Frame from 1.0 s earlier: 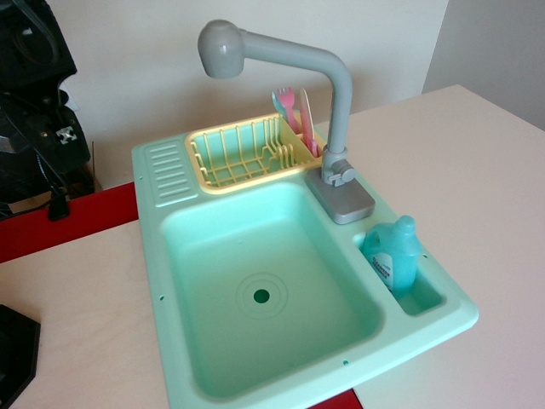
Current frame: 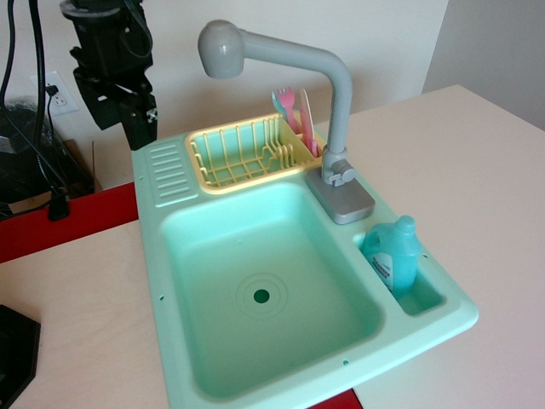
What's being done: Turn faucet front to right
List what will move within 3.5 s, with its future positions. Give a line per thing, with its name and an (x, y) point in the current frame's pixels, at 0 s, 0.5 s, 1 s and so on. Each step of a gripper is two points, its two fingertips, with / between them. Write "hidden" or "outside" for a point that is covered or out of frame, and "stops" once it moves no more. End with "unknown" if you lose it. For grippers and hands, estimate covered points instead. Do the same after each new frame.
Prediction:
grey toy faucet: (300, 89) (300, 89) (300, 89) (305, 98) (329, 118) (324, 112) (320, 107) (320, 107)
black robot gripper: (143, 146)/(109, 126) (182, 140)/(149, 120) (218, 138)/(184, 117) (234, 161)/(199, 134) (260, 208)/(224, 170) (175, 183)/(141, 154) (89, 158)/(57, 139) (72, 170)/(40, 149)

